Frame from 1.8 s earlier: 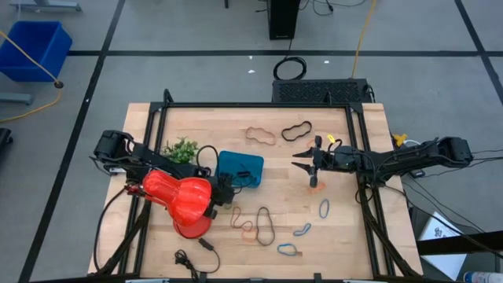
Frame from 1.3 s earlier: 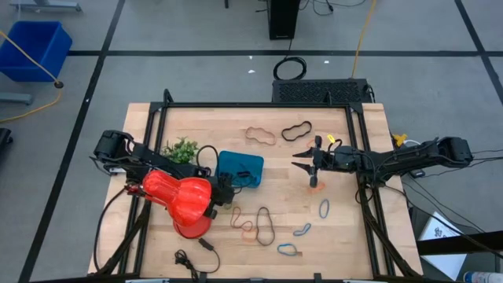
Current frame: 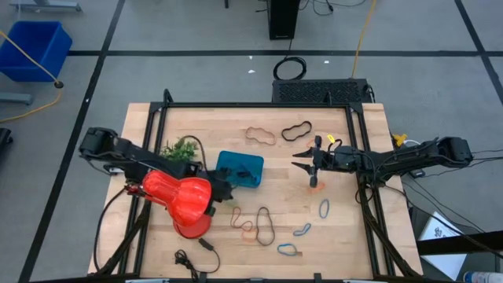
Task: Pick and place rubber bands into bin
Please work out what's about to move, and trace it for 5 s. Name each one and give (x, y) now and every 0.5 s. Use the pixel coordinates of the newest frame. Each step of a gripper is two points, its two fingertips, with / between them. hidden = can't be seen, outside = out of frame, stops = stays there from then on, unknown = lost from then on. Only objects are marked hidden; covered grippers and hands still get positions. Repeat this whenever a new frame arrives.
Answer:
yellow-green rubber band: (231, 201) (237, 181) (240, 173) (239, 173) (239, 174) (240, 174) (241, 175) (241, 176) (240, 177) hidden hidden
robot's left gripper: (232, 198)/(232, 198) (237, 169)/(237, 169) (238, 169)/(238, 170) (238, 168)/(238, 168) (239, 166)/(239, 170) (239, 164)/(240, 173) (243, 189)/(240, 195) (238, 200)/(236, 205) (238, 206)/(236, 211) (237, 206)/(235, 212) (235, 210)/(235, 210)

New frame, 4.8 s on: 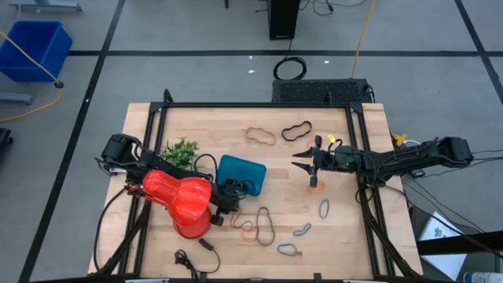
red rubber band: (240, 220) (241, 220) (241, 213) (241, 188) (239, 180) stops
robot's left gripper: (235, 209)/(234, 212) (236, 210)/(236, 210) (241, 204)/(241, 204) (243, 176)/(243, 176) (240, 169)/(240, 169) (241, 173)/(241, 174) (240, 170)/(240, 172) (243, 170)/(243, 173) (245, 172)/(245, 180) (247, 176)/(247, 187) (246, 200)/(242, 211)

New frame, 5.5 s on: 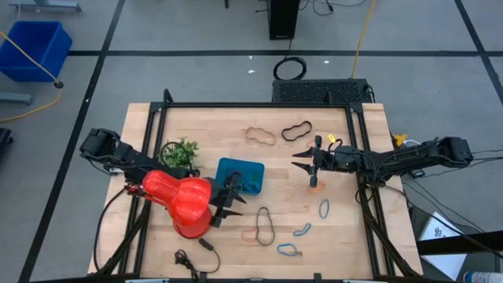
orange rubber band: (250, 234) (250, 234) (250, 234) (250, 234) (250, 233) (249, 232) (248, 215) (248, 182) (246, 178) stops
robot's left gripper: (247, 203)/(242, 214) (253, 215)/(248, 225) (253, 225)/(247, 235) (251, 227)/(247, 236) (249, 231)/(247, 233) (248, 231)/(248, 231) (249, 214)/(249, 214) (248, 177)/(247, 178) (245, 172)/(245, 173) (248, 170)/(248, 173) (249, 165)/(248, 173)

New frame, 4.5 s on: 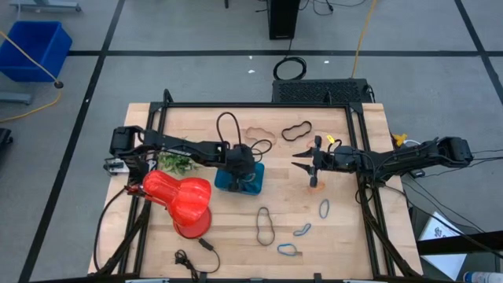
robot's left gripper: (248, 170)/(248, 173) (249, 165)/(248, 173) (242, 156)/(240, 165) (229, 142)/(228, 152) (218, 136)/(218, 146) stops
robot's right gripper: (292, 162)/(292, 156) (291, 161)/(292, 155) (291, 161)/(292, 156) (290, 157)/(292, 151) (284, 161)/(285, 154) (271, 194)/(270, 188) (267, 204)/(266, 198) (265, 209)/(265, 203) (266, 210)/(266, 204) (267, 209)/(266, 207) (265, 205)/(265, 205)

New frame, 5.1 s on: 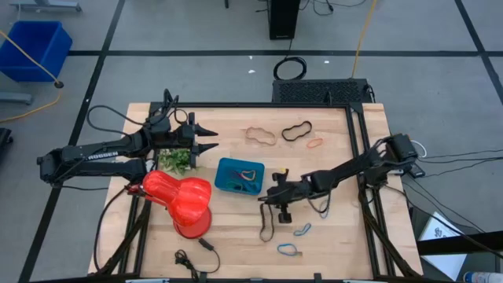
gray-brown rubber band: (266, 222) (262, 184) (248, 171) (240, 175) stops
robot's right gripper: (265, 203)/(265, 203) (258, 177)/(258, 177) (248, 165)/(248, 165) (246, 172)/(246, 172) (246, 173)/(246, 173) (246, 174)/(246, 171) (254, 162)/(255, 155) (272, 137)/(273, 133) (271, 144)/(272, 140) stops

